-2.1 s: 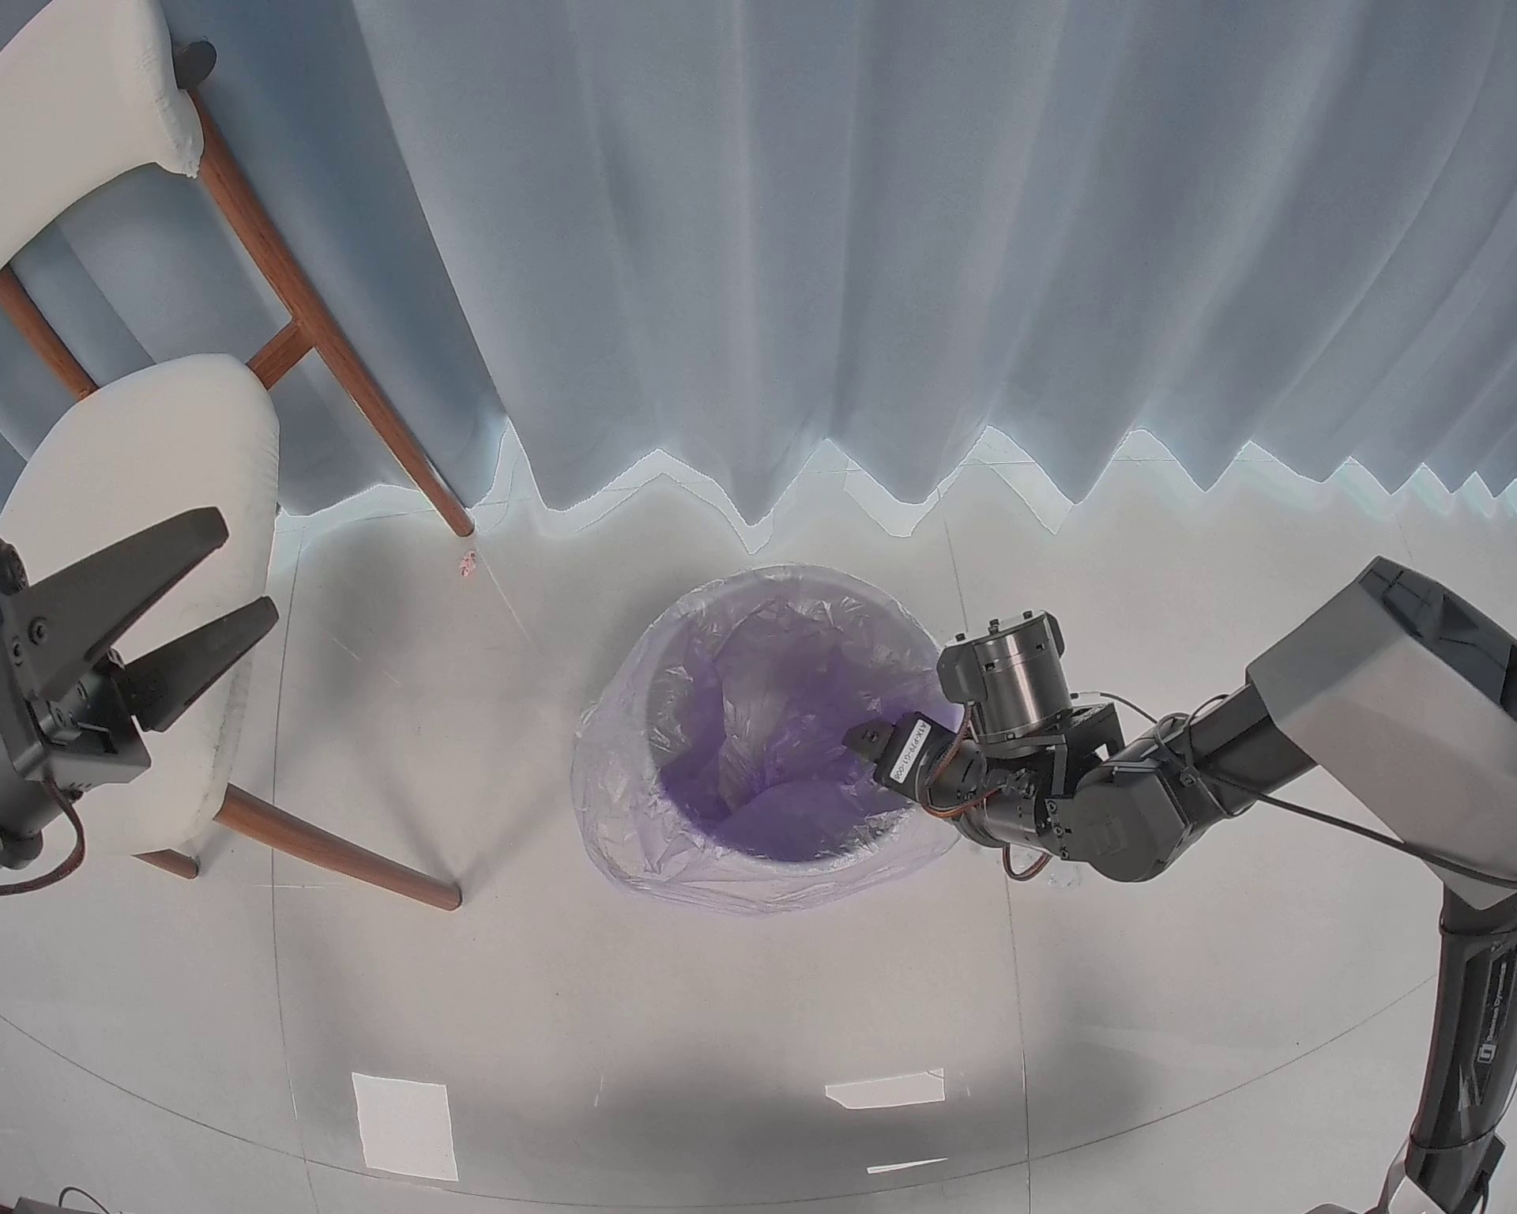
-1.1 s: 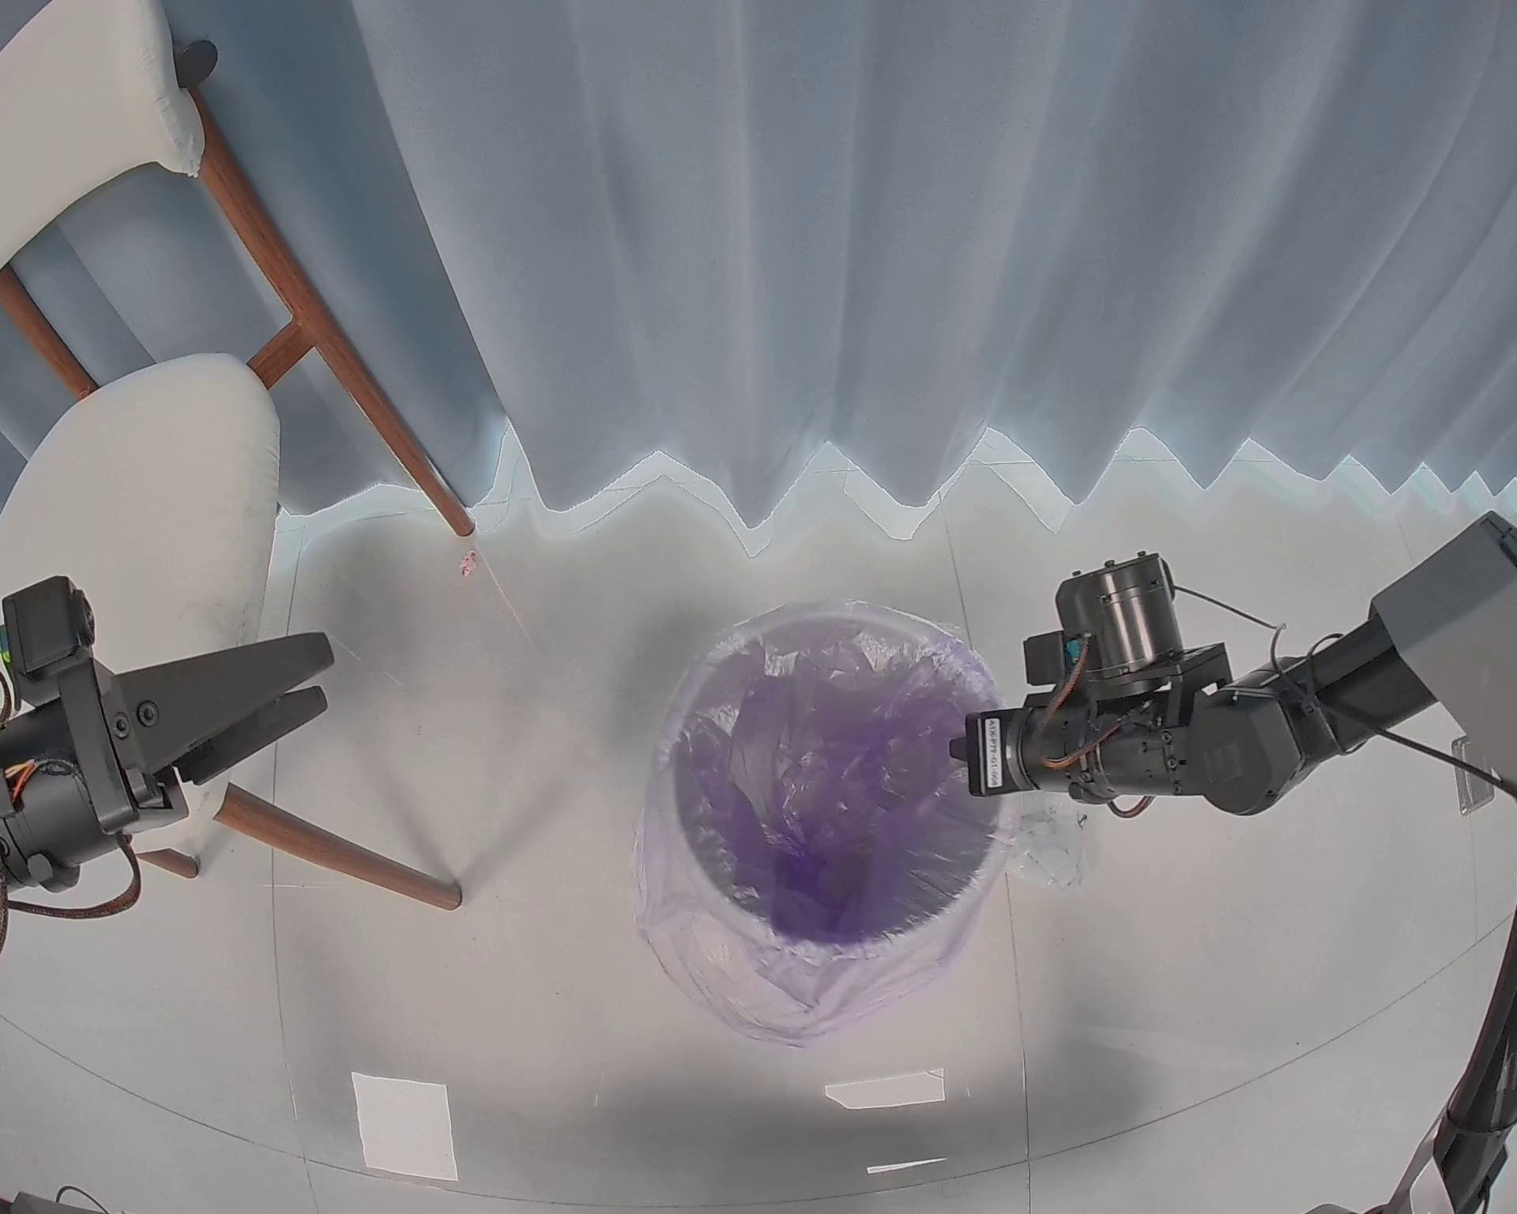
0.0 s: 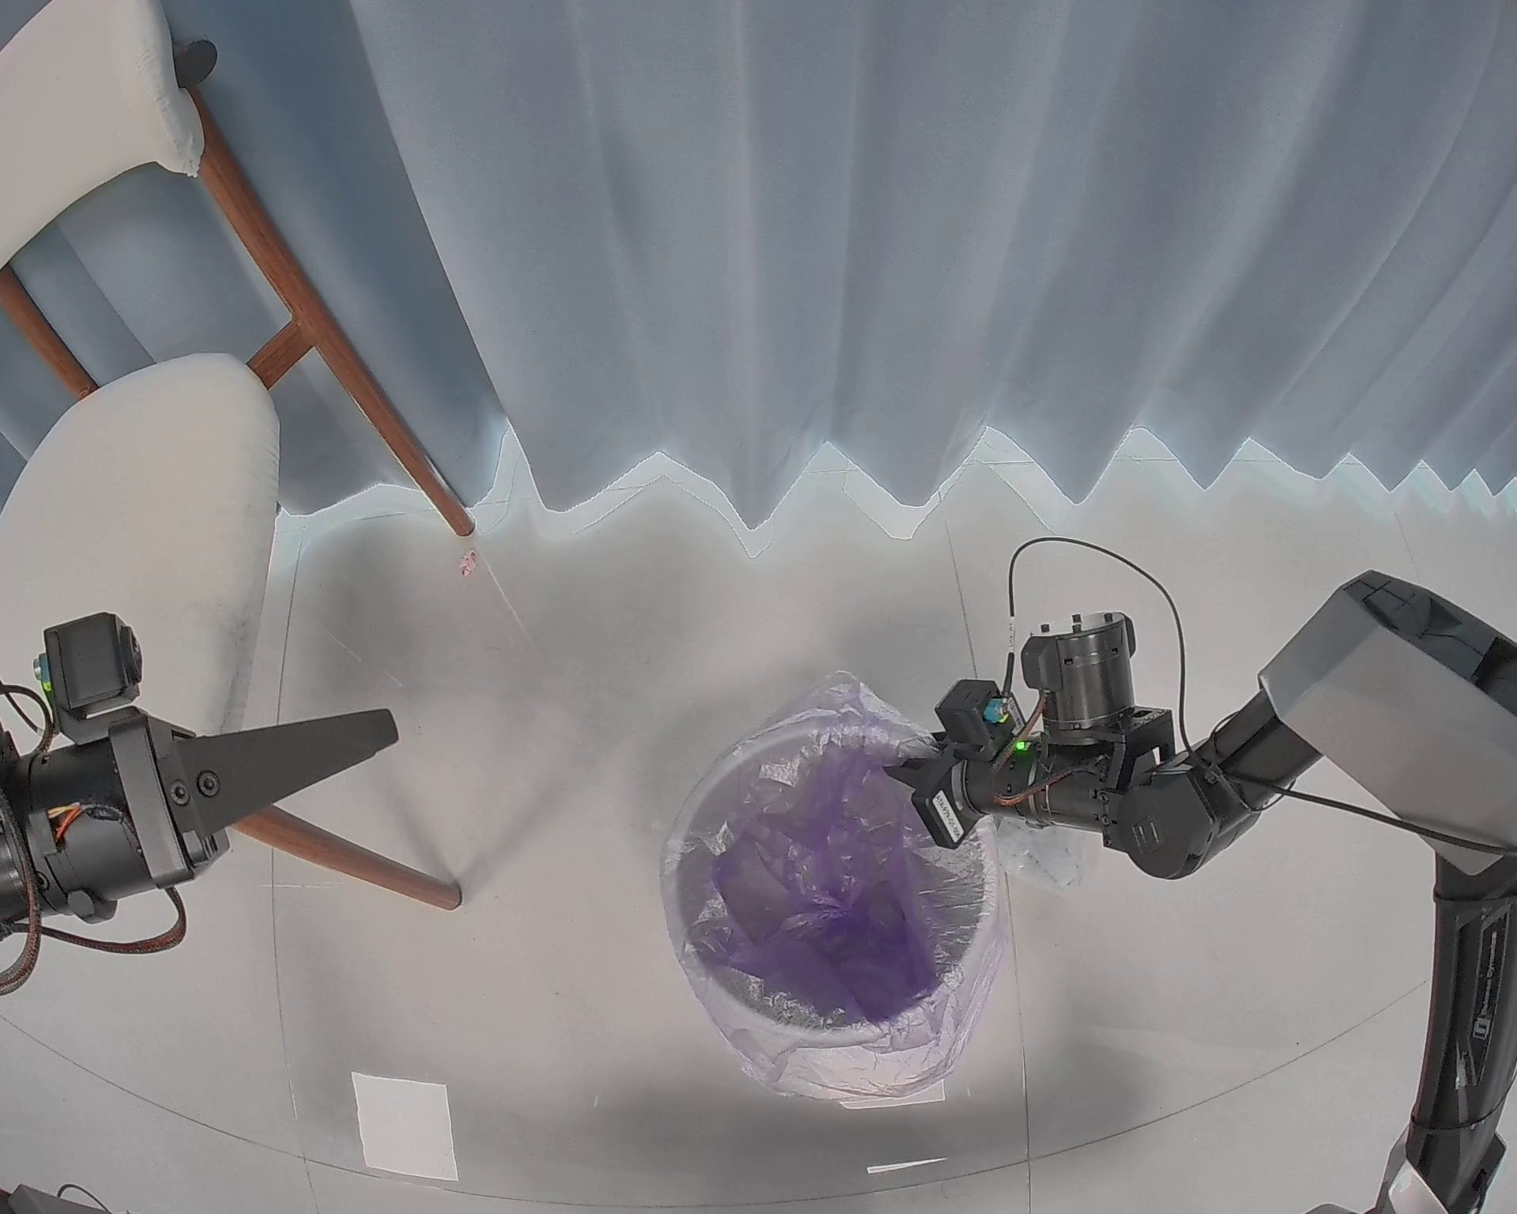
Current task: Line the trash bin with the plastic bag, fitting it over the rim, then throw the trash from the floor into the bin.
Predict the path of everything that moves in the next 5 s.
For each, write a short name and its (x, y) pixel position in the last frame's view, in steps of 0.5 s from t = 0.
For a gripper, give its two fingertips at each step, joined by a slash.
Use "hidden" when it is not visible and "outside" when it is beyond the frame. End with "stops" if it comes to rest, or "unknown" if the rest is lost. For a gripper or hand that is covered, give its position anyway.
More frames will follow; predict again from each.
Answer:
purple plastic bag: (837, 892) (839, 892) (839, 892) (834, 870) (834, 820) (834, 804) stops
round trash bin: (830, 875) (830, 875) (830, 875) (830, 854) (828, 799) (827, 780) stops
crumpled white tissue: (1043, 830) (1043, 830) (1043, 830) (1045, 813) (1040, 772) (1038, 759) stops
robot's left gripper: (367, 740)/(382, 728) (379, 798)/(402, 785) (420, 797)/(459, 756) (478, 817)/(515, 745) (538, 880)/(587, 822) (579, 875)/(633, 825) (604, 850)/(658, 802) (635, 825)/(689, 778) (622, 833)/(678, 785) (602, 800)/(660, 747) (506, 611)/(555, 549)
robot's right gripper: (890, 765)/(901, 752) (852, 736)/(938, 674) (983, 595)/(1057, 622) (1148, 696)/(1174, 778) (1185, 720)/(1201, 808) (1186, 728)/(1200, 815) (1186, 729)/(1200, 816) (1182, 737)/(1197, 823) (1168, 753)/(1188, 837) (1162, 761)/(1184, 844) (1159, 764)/(1181, 847)

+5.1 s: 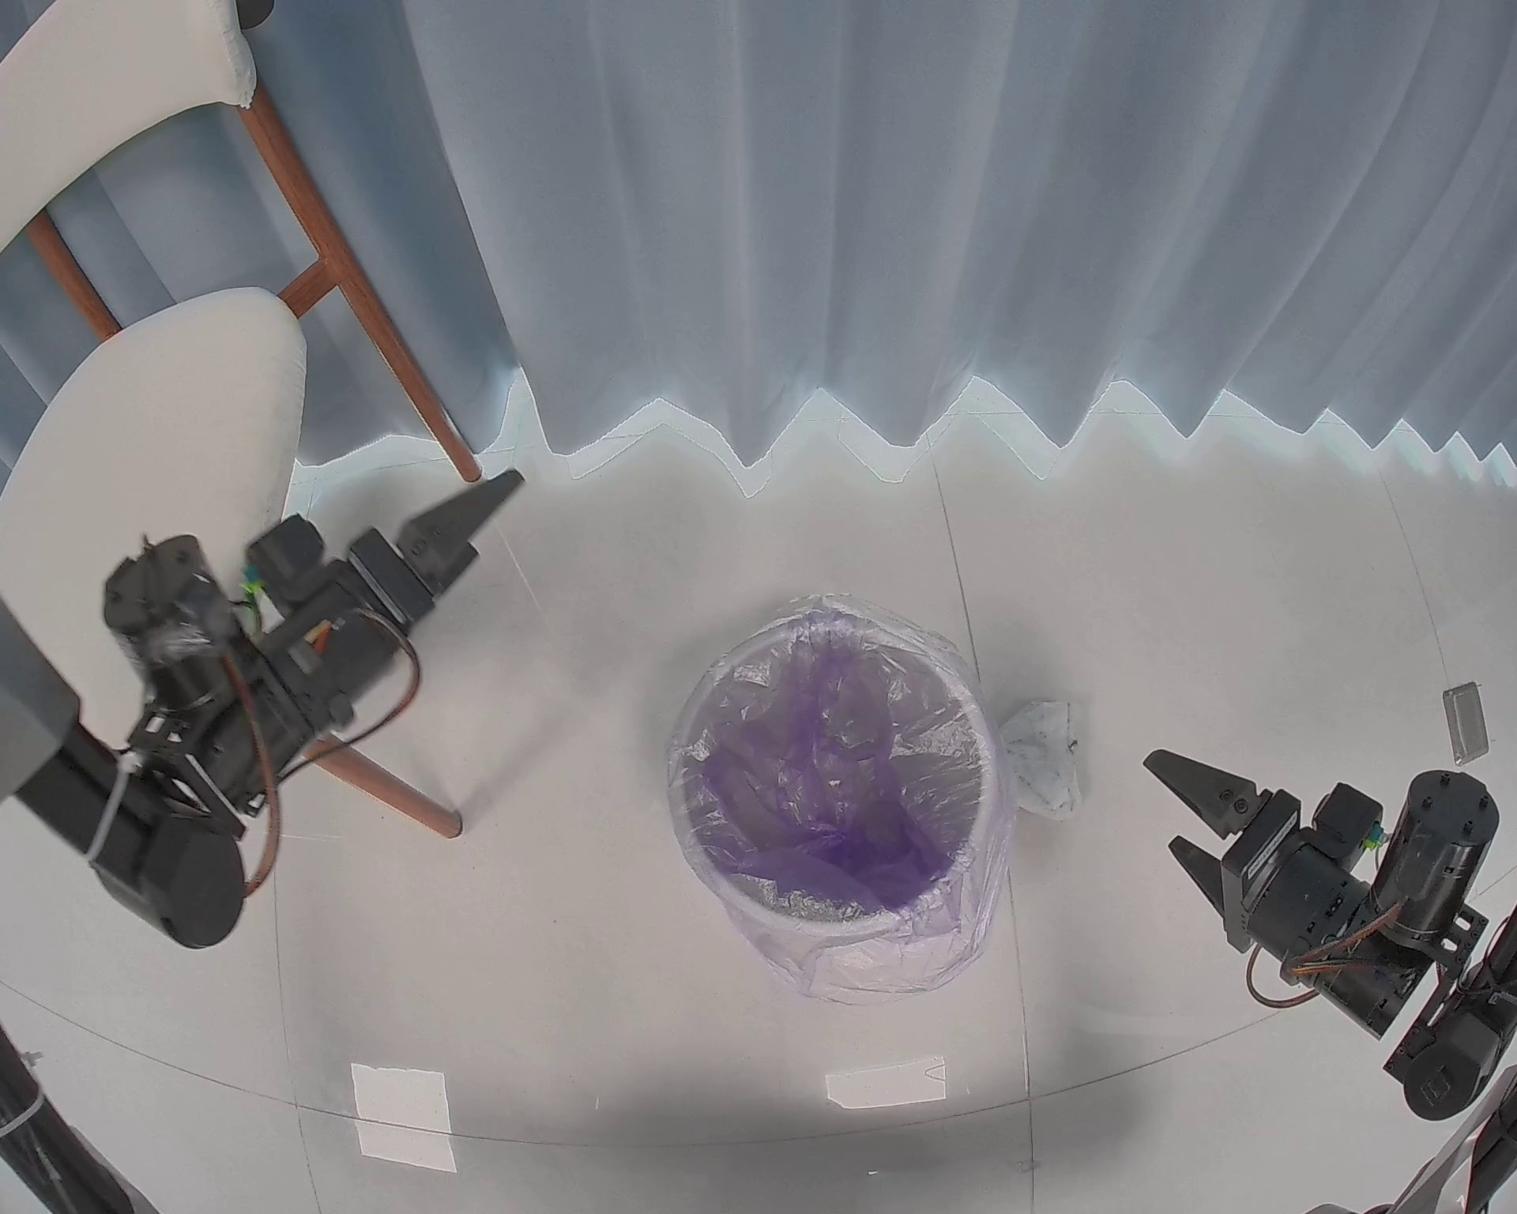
purple plastic bag: (841, 799) (841, 799) (841, 799) (841, 799) (841, 799) (819, 800) (763, 801) (707, 803) (654, 804) (628, 780) (630, 742)
round trash bin: (832, 775) (832, 775) (832, 775) (832, 775) (832, 775) (809, 776) (751, 778) (694, 779) (639, 780) (611, 754) (614, 714)
crumpled white tissue: (1038, 759) (1038, 759) (1038, 759) (1038, 759) (1038, 759) (1021, 760) (978, 763) (936, 766) (894, 768) (870, 747) (870, 716)
robot's left gripper: (470, 553)/(512, 484) (330, 520)/(299, 393) (398, 566)/(480, 504) (514, 760)/(665, 765) (585, 804)/(732, 787) (438, 606)/(523, 513) (263, 436)/(237, 263) (171, 364)/(118, 181) (151, 353)/(92, 169) (143, 352)/(77, 166) (138, 356)/(71, 171)
robot's right gripper: (1154, 768)/(1177, 851) (1124, 805)/(1153, 883) (1105, 825)/(1136, 902) (1093, 835)/(1126, 912) (1094, 838)/(1129, 915) (1234, 682)/(1250, 780) (1173, 716)/(1243, 755) (1060, 768)/(1150, 791) (971, 791)/(1063, 817) (894, 770)/(988, 796) (871, 721)/(963, 749)

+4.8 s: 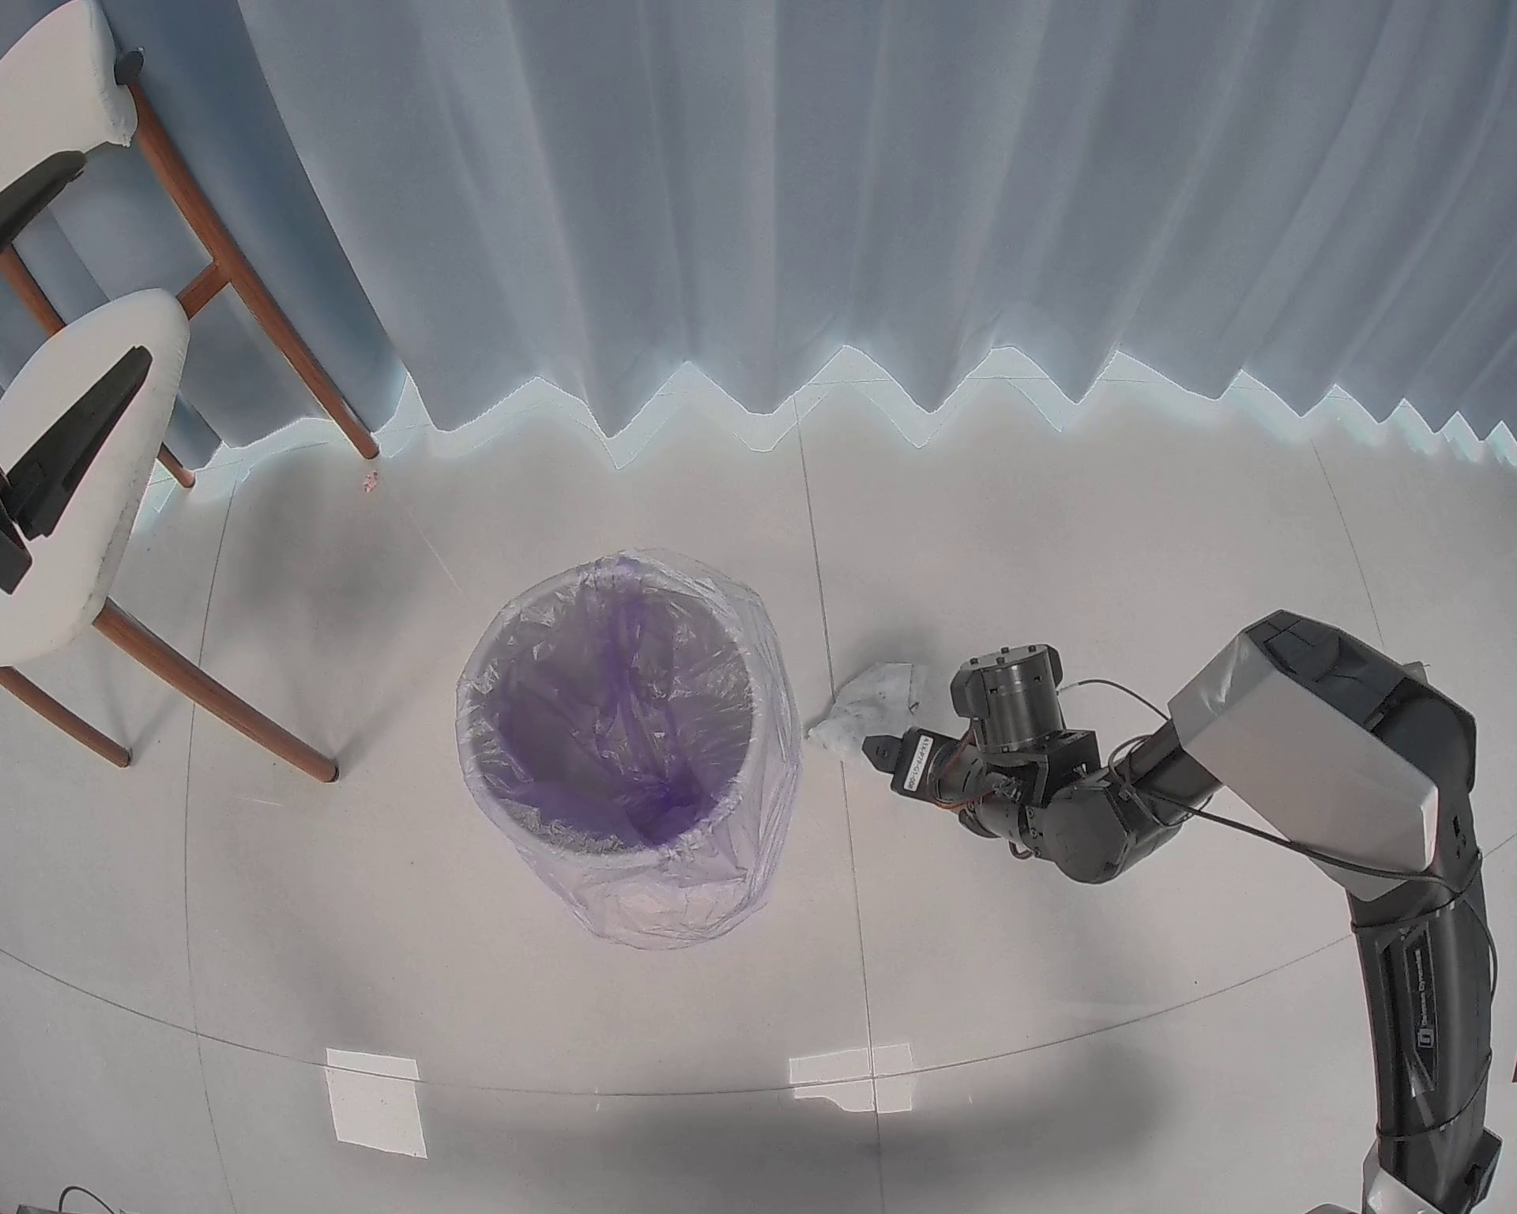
purple plastic bag: (630, 745) (630, 742) (630, 742) (630, 742) (630, 742) (630, 742) (630, 742) (630, 742) (630, 742) (632, 707) (633, 700)
round trash bin: (614, 716) (614, 714) (614, 714) (614, 714) (614, 714) (614, 714) (614, 714) (614, 714) (614, 714) (618, 676) (619, 669)
crumpled white tissue: (870, 716) (870, 716) (870, 716) (864, 750) (874, 727) (866, 711) (863, 711) (863, 712) (863, 714) (863, 722) (861, 678)
robot's left gripper: (139, 350)/(72, 164) (143, 370)/(75, 185) (165, 410)/(92, 230) (167, 414)/(94, 235) (165, 412)/(92, 233) (154, 403)/(76, 223) (134, 388)/(47, 207) (125, 372)/(39, 190) (131, 381)/(46, 199) (152, 415)/(63, 236) (151, 416)/(59, 237)
robot's right gripper: (875, 748)/(968, 775) (874, 704)/(960, 734) (879, 711)/(961, 741) (874, 769)/(956, 794) (896, 748)/(945, 769) (942, 703)/(947, 706) (1018, 724)/(1038, 732) (916, 673)/(1011, 709) (889, 665)/(975, 697) (891, 776)/(974, 801) (891, 606)/(984, 651)

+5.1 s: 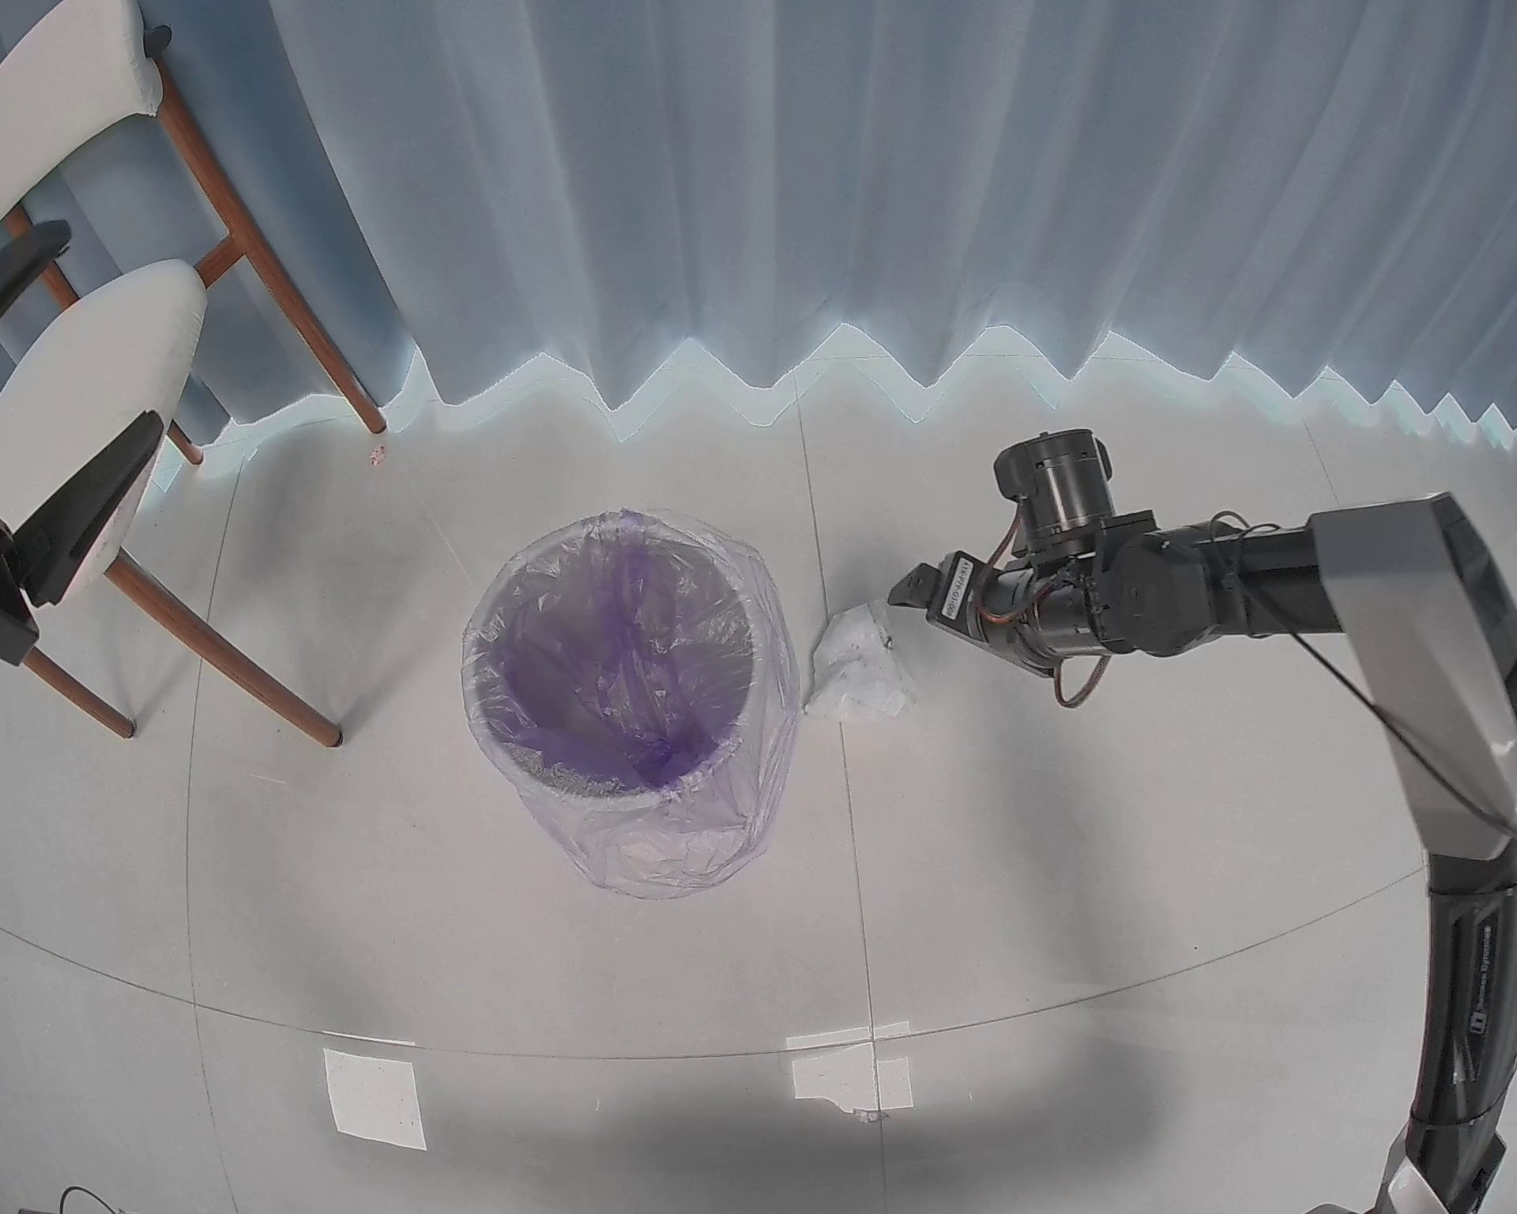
purple plastic bag: (633, 700) (633, 700) (633, 700) (633, 700) (633, 700) (647, 711) (669, 731) (692, 750) stops
round trash bin: (619, 669) (619, 669) (619, 669) (619, 669) (619, 669) (632, 681) (655, 703) (678, 724) stops
crumpled white tissue: (860, 666) (861, 665) (862, 664) (863, 664) (863, 664) (877, 681) (902, 710) (927, 739) (939, 685) (962, 685) (1059, 695)
robot's left gripper: (149, 415)/(56, 235) (134, 402)/(33, 221) (123, 394)/(18, 213) (125, 398)/(20, 218) (130, 402)/(30, 223) (123, 391)/(24, 212) (124, 395)/(21, 216) (124, 399)/(19, 221) (121, 397)/(16, 217) (111, 389)/outside (115, 400)/outside
robot's right gripper: (899, 606)/(998, 652) (921, 644)/(1024, 679) (924, 576)/(1018, 610) (898, 616)/(985, 646) (888, 641)/(972, 668) (867, 670)/(951, 694) (868, 690)/(952, 713) (900, 726)/(969, 744) (936, 672)/(948, 676) (960, 667)/(973, 672) (1040, 674)/(1055, 675)

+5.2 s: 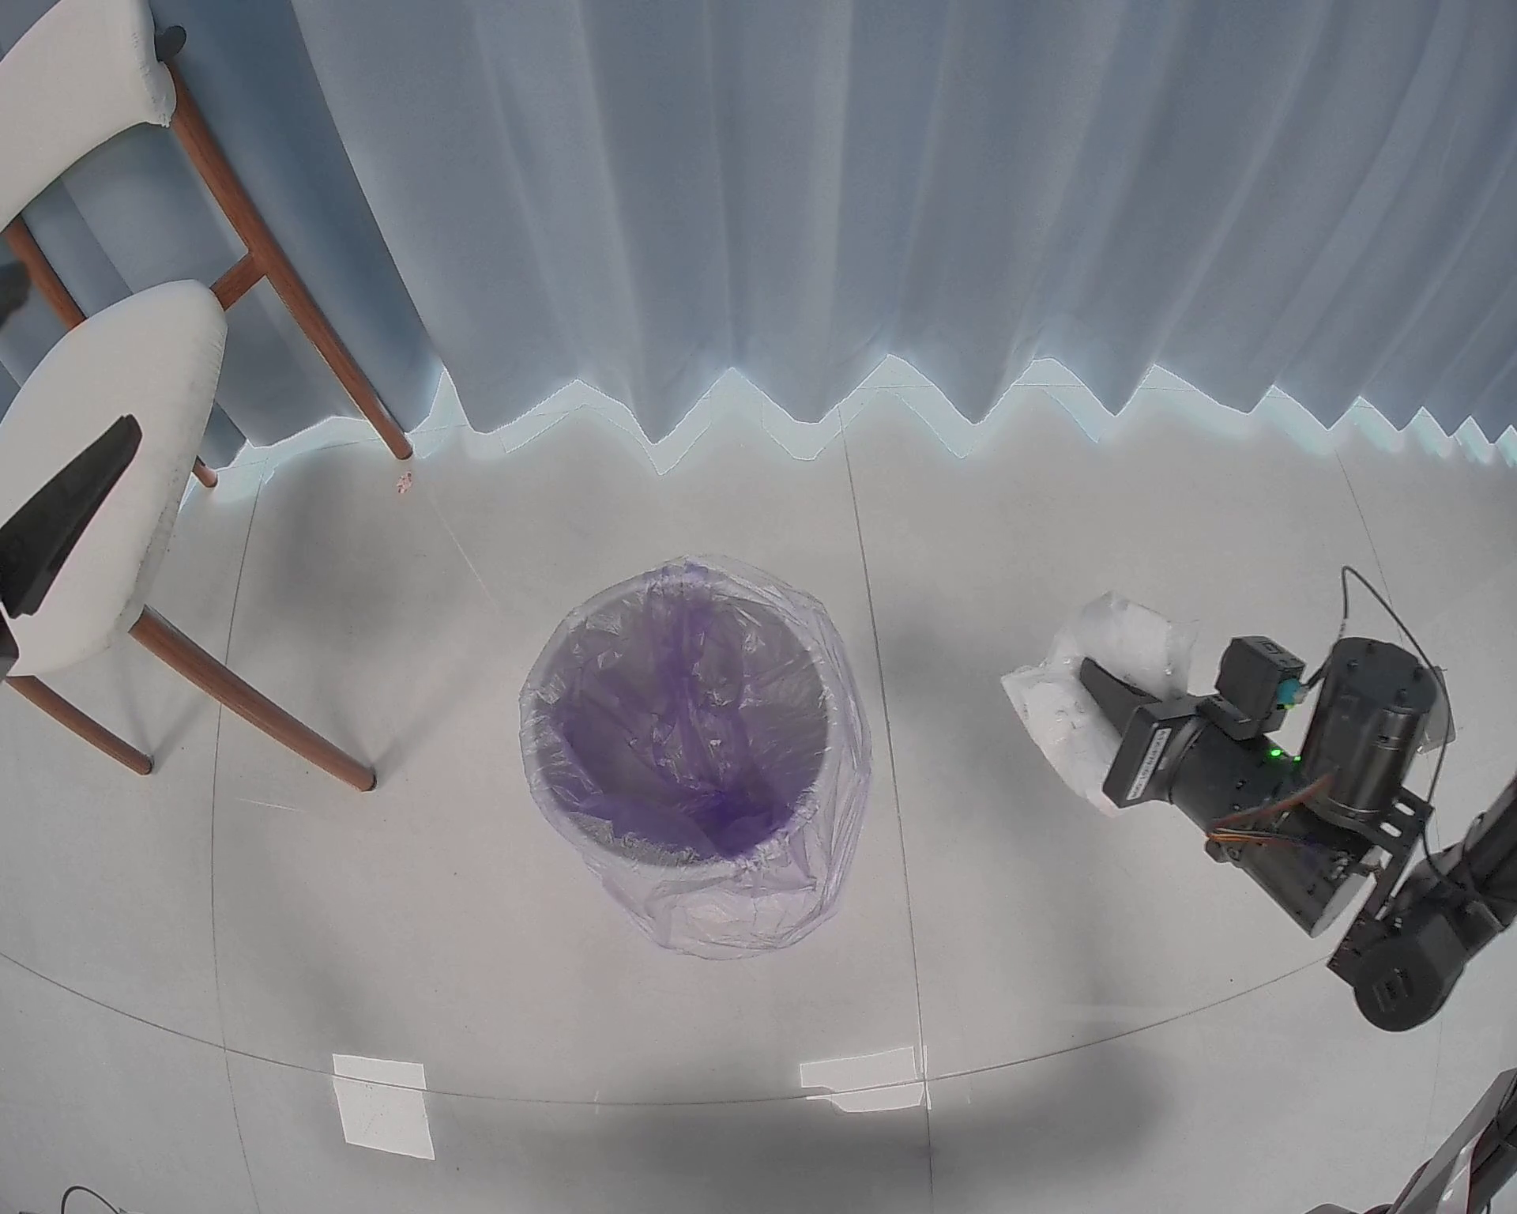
purple plastic bag: (697, 754) (693, 752) (749, 754) (858, 751) (925, 760) (931, 788) (937, 856) (952, 901) (975, 913) (988, 922) (988, 922)
round trash bin: (683, 728) (679, 726) (737, 726) (849, 723) (921, 735) (928, 764) (936, 839) (953, 892) (977, 910) (991, 922) (991, 922)
crumpled white tissue: (1097, 700) (1151, 682) (1161, 690) (1155, 718) (1133, 766) (1091, 830) (1062, 872) (1050, 892) (1041, 910) (1037, 928) (1038, 932)
robot's left gripper: (127, 423)/(19, 287) (183, 609)/(182, 577) (181, 612)/(179, 580) (176, 602)/(171, 570) (178, 594)/(157, 567) (168, 616)/(140, 601) (168, 627)/(136, 620) (178, 648)/(144, 654) (166, 638)/(130, 660) (164, 647)/(109, 689) (159, 648)/(101, 694)
robot's right gripper: (1091, 672)/(1107, 671) (1144, 652)/(1159, 649) (1148, 662)/(1163, 658) (1146, 694)/(1162, 689) (1121, 739)/(1137, 733) (1076, 815)/(1092, 809) (1062, 851)/(1077, 845) (1018, 880)/(1034, 876) (1024, 897)/(1041, 892) (1039, 915)/(1055, 910) (1040, 917)/(1056, 911)

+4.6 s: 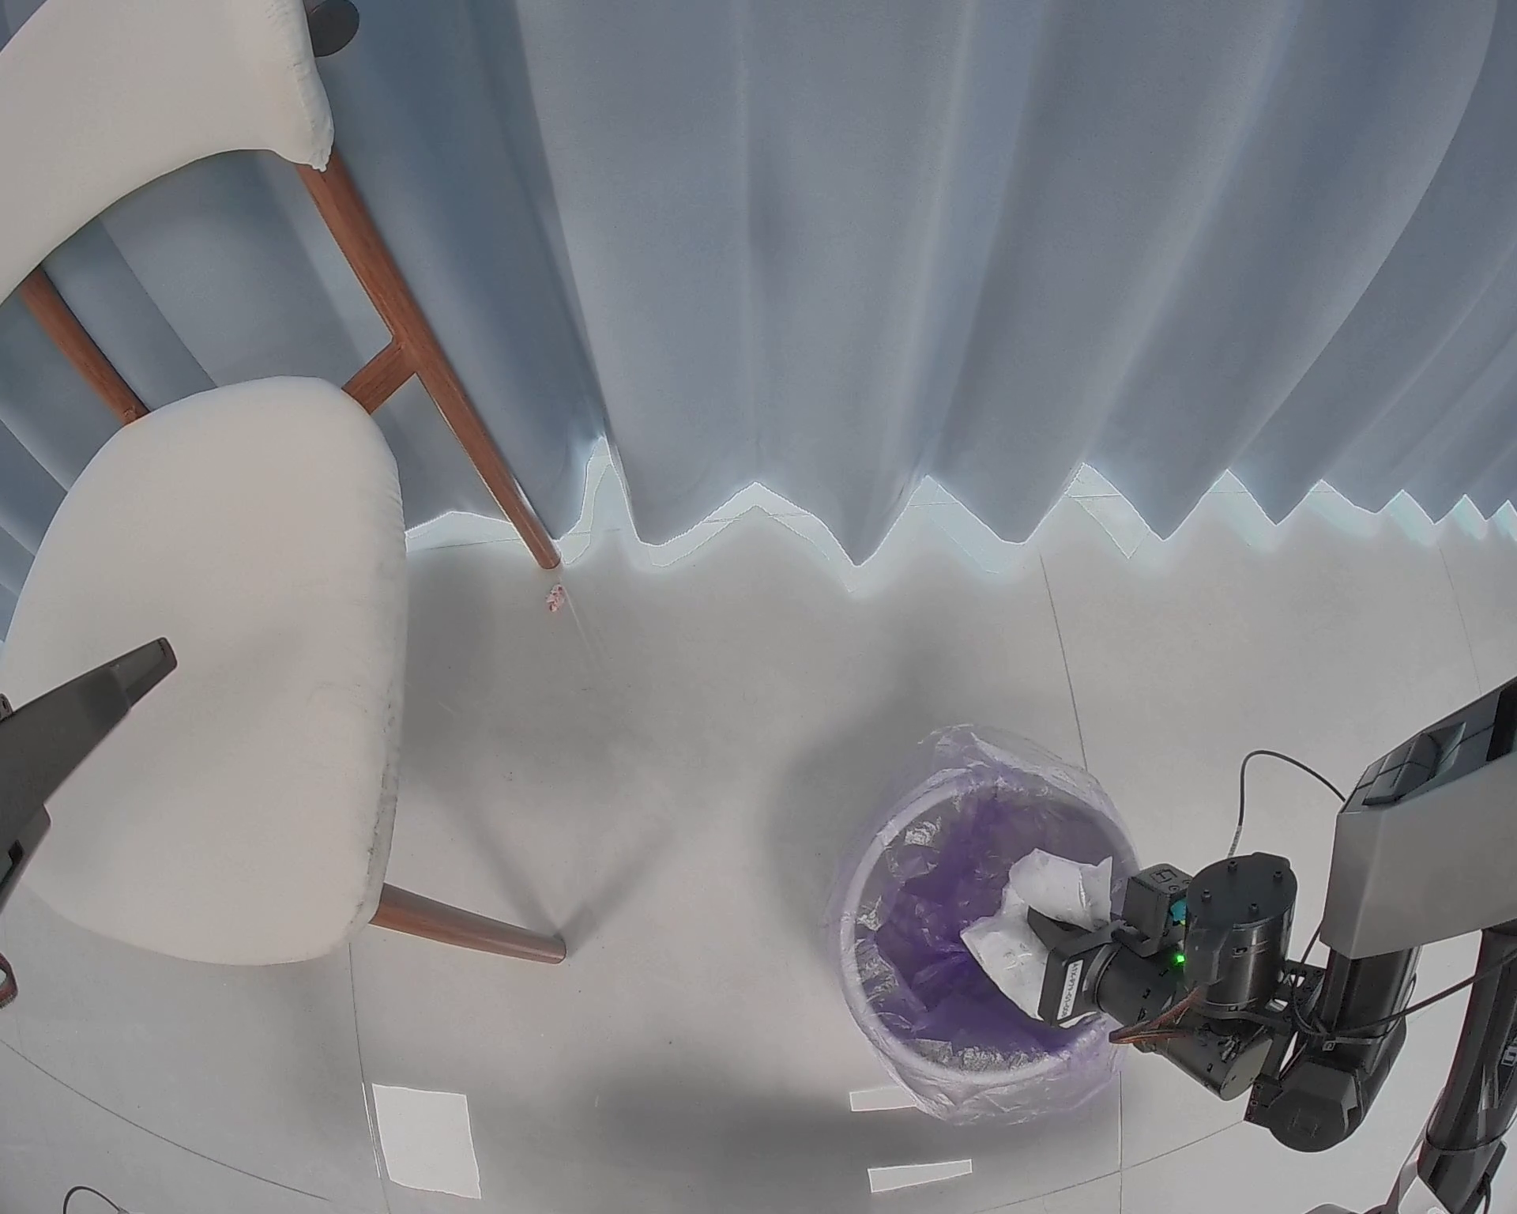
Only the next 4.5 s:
crumpled white tissue: (1038, 932) (1038, 932) (974, 906) stops
robot's left gripper: (162, 648)/(105, 692) (160, 649)/(101, 696) (161, 651)/(102, 698) (91, 629)/(4, 697) outside (61, 958)/(141, 1033) (33, 1004)/(135, 1037) (61, 1015)/(163, 1063) (71, 1020)/(177, 1075) (73, 1022)/(180, 1077)
robot's right gripper: (1040, 916)/(1056, 911) (1038, 917)/(1058, 911) (992, 916)/(1103, 882) (1075, 801)/(1188, 775) (1339, 695)/(1426, 688) (1433, 934)/(1515, 895) (1470, 974)/outside (1449, 997)/outside (1449, 996)/outside (1426, 1019)/(1508, 962)

